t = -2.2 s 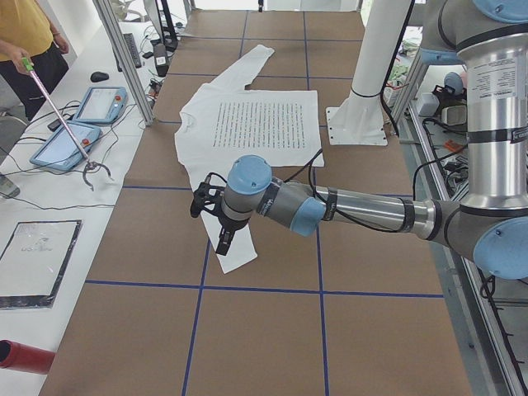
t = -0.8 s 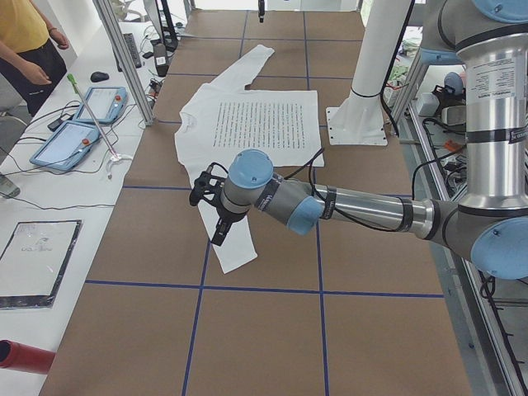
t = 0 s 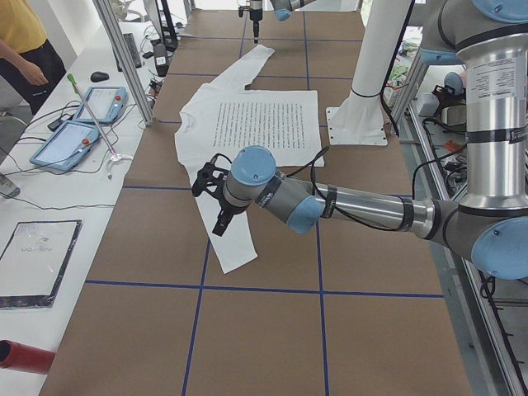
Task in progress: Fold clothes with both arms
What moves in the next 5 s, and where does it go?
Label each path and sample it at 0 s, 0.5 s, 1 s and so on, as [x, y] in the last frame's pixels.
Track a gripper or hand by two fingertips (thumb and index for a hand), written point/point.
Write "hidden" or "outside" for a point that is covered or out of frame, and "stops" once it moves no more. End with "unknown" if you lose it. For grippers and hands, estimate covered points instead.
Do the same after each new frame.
robot's right gripper: [257, 43]/[257, 37] [259, 47]/[259, 41] [261, 47]/[262, 42] [262, 47]/[262, 45] [257, 46]/[257, 46] [242, 60]/[242, 60] [228, 83]/[228, 83] [229, 110]/[229, 110] [242, 127]/[242, 126] [239, 132]/[239, 132] [231, 137]/[234, 135]

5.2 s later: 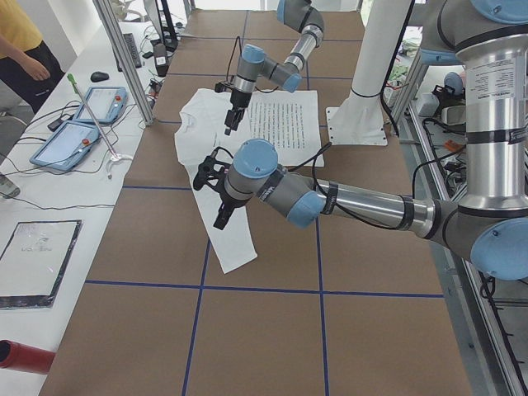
hand on the left: [47, 72]/[49, 78] [43, 80]/[44, 86] [40, 87]/[41, 93] [47, 86]/[45, 94] [50, 85]/[48, 94] outside outside outside outside outside outside
hand on the right: outside outside outside outside outside [52, 63]/[54, 67] [52, 49]/[56, 53] outside outside outside [87, 12]/[90, 16]
robot's left gripper: [219, 222]/[231, 196] [211, 224]/[224, 200] [209, 250]/[221, 226] [201, 245]/[213, 223] [206, 272]/[218, 248] [217, 266]/[225, 245] [223, 267]/[229, 249] [222, 270]/[229, 252] [222, 273]/[229, 255] stops
robot's right gripper: [227, 135]/[233, 131] [217, 107]/[226, 105] [220, 70]/[229, 70] [221, 55]/[230, 56] [221, 50]/[230, 52] [225, 47]/[234, 49] stops

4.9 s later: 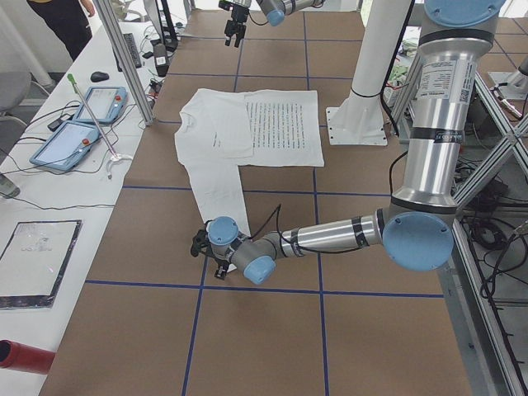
white long-sleeved printed shirt: [240, 146] [240, 146] [240, 146] [240, 145] [241, 144] [243, 139] [246, 134] [248, 129] stops
robot's left gripper: [224, 274]/[230, 257] [225, 273]/[231, 257] [226, 273]/[231, 258] [227, 263]/[227, 263] [223, 230]/[223, 229] [227, 160]/[227, 159] [237, 107]/[237, 107] [246, 85]/[246, 84] [252, 80]/[252, 80] [256, 84]/[256, 82] [251, 87]/[251, 74]
robot's right gripper: [228, 46]/[236, 48] [228, 46]/[236, 48] [229, 46]/[237, 47] [229, 46]/[238, 47] [230, 46]/[238, 47] [232, 44]/[238, 44] [231, 30]/[236, 29] [232, 28]/[237, 27] [233, 28]/[238, 27] stops

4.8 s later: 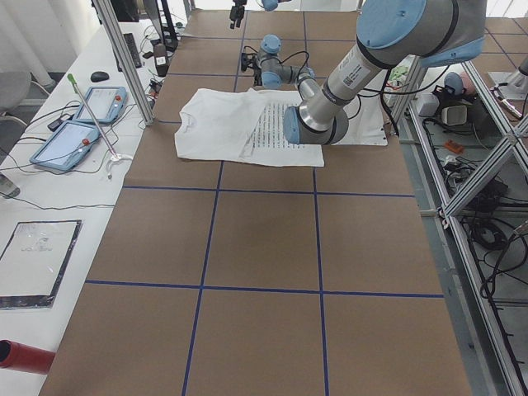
robot's left gripper: [255, 85]/[255, 79] [247, 95]/[248, 81] [242, 117]/[245, 103] [240, 131]/[242, 117] [240, 133]/[243, 118] [241, 133]/[243, 118] [241, 133]/[243, 118] [241, 135]/[243, 120] [241, 135]/[243, 120] [244, 134]/[245, 119] [274, 145]/[271, 131]
robot's right gripper: [233, 29]/[238, 28] [239, 44]/[246, 43] [271, 71]/[279, 69] [299, 90]/[306, 86] [306, 94]/[313, 89] [307, 93]/[313, 88] [310, 94]/[315, 89] [311, 95]/[316, 90] [313, 94]/[315, 92] [315, 90]/[315, 90] [315, 88]/[315, 88]

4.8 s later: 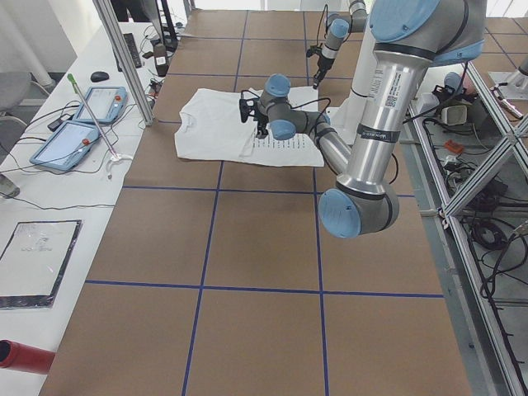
white long-sleeved printed shirt: [249, 127] [249, 127] [249, 127] [249, 127] [250, 127] [253, 126] [256, 125] [251, 125] [243, 125] [236, 125] [231, 125]
robot's left gripper: [256, 136]/[255, 121] [295, 154]/[290, 140] [312, 162]/[306, 150] [319, 165]/[312, 154] [325, 166]/[318, 157] [323, 163]/[322, 161] [331, 154]/[331, 154] [328, 136]/[328, 136] [294, 122]/[294, 122] [249, 131]/[249, 131] [219, 141]/[219, 140]
robot's right gripper: [315, 89]/[315, 89] [314, 88]/[315, 88] [315, 88]/[315, 88] [315, 89]/[315, 88] [315, 89]/[315, 88] [315, 89]/[315, 89] [318, 87]/[318, 87] [317, 77]/[317, 77] [292, 76]/[293, 75] [260, 72]/[260, 72] [231, 72]/[232, 72]

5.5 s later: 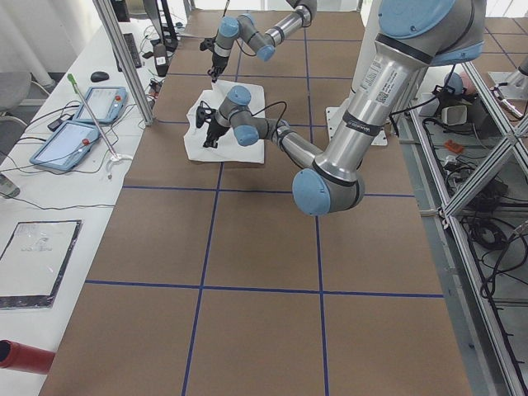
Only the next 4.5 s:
robot's left gripper: [205, 147]/[205, 147] [200, 155]/[200, 154] [198, 155]/[198, 155] [198, 153]/[198, 153] [196, 155]/[196, 154] [190, 158]/[191, 151] [187, 161]/[187, 154] stops
robot's right gripper: [214, 82]/[214, 82] [210, 85]/[210, 85] [209, 85]/[209, 84] [208, 83]/[209, 83] [207, 83]/[209, 82] [209, 84]/[218, 79] [237, 86]/[247, 82] [250, 91]/[261, 87] [253, 92]/[259, 90] [258, 86]/[258, 86]

